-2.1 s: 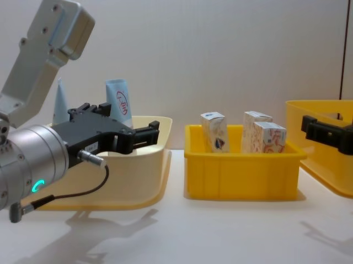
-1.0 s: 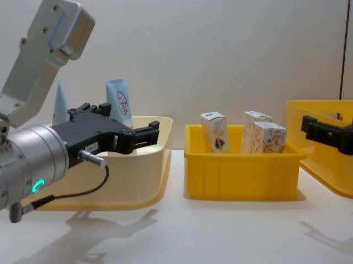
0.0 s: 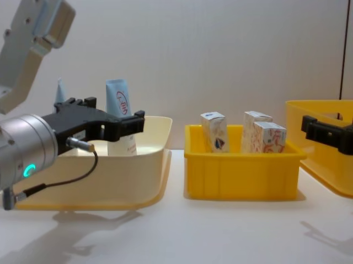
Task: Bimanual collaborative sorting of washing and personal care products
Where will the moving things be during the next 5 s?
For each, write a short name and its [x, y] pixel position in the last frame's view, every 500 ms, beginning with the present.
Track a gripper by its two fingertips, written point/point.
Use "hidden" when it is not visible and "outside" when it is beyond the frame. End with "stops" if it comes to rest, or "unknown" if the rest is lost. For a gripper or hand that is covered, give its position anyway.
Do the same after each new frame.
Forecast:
blue and white cleanser tube: [121, 132] [121, 132] [121, 132] [119, 132] [114, 131] [110, 129] [109, 94] [130, 54] [169, 65] [201, 75] [209, 83]
left gripper: [92, 105]/[141, 121] [87, 110]/[133, 119] [89, 117]/[133, 121] [95, 116]/[130, 118] [106, 116]/[124, 116] [106, 113]/[120, 112] [104, 78]/[118, 76] [123, 40]/[137, 36] [164, 47]/[178, 45] [199, 54]/[213, 54] [208, 62]/[222, 62]
right gripper: [306, 125]/[352, 119] [306, 125]/[352, 119] [306, 125]/[352, 119] [306, 125]/[352, 119] [306, 125]/[352, 119] [306, 125]/[352, 119] [306, 125]/[352, 119] [306, 125]/[352, 119] [306, 125]/[352, 119] [305, 125]/[352, 119] [295, 124]/[345, 117]

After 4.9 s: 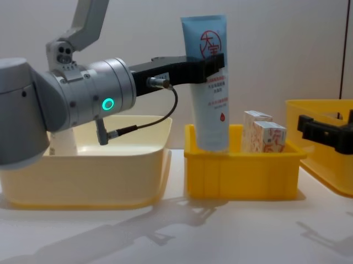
blue and white cleanser tube: [208, 82] [211, 85] [212, 86] [212, 86] [211, 87] [212, 84] [234, 70] [281, 42] [329, 14] [352, 4] hidden
left gripper: [207, 61]/[221, 61] [211, 64]/[224, 64] [212, 65]/[225, 65] [212, 65]/[226, 65] [211, 65]/[227, 65] [205, 64]/[233, 65] [199, 63]/[239, 66] [197, 62]/[239, 66] stops
right gripper: [302, 124]/[352, 118] [267, 122]/[314, 113] [223, 117]/[265, 108] [198, 114]/[237, 107] [194, 112]/[225, 108] [195, 110]/[219, 106] [218, 93]/[240, 91] [267, 62]/[287, 60] [315, 32]/[334, 30] [341, 21]/[352, 20] outside

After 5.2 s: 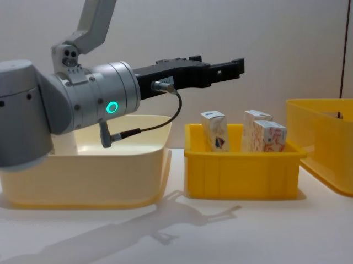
left gripper: [196, 62]/[240, 66] [196, 62]/[240, 66] [196, 62]/[240, 66] [196, 62]/[240, 66] [196, 62]/[240, 66] [196, 62]/[240, 66] [196, 62]/[240, 66] [189, 68]/[234, 73] [183, 74]/[227, 80] [163, 85]/[209, 96] [124, 107]/[172, 124]

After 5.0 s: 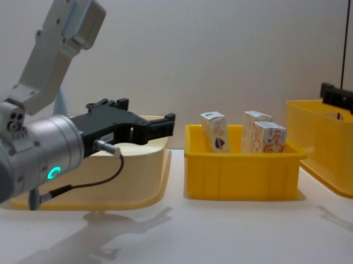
red-patterned soap box: [268, 154] [268, 154] [268, 154] [268, 154] [268, 154] [268, 154] [266, 154] [261, 153] [261, 133] [272, 87] [313, 30]
left gripper: [124, 107]/[172, 124] [109, 110]/[158, 131] [106, 111]/[155, 132] stops
right gripper: [324, 92]/[352, 89] [308, 119]/[352, 113] [302, 123]/[352, 117] [295, 122]/[346, 116] [272, 119]/[321, 113] [253, 127]/[299, 121] [239, 137]/[281, 132] [241, 138]/[269, 135] [245, 117]/[267, 115] [257, 70]/[280, 69] [272, 30]/[296, 30]

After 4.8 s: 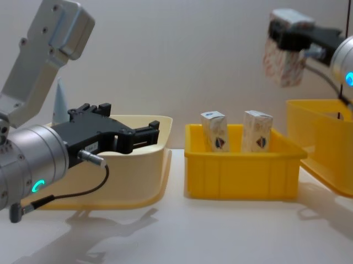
red-patterned soap box: [287, 48] [351, 4] hidden hidden hidden hidden hidden hidden hidden hidden hidden
right gripper: [272, 30]/[296, 30] outside outside outside outside outside outside outside outside outside [349, 78]/[352, 77]

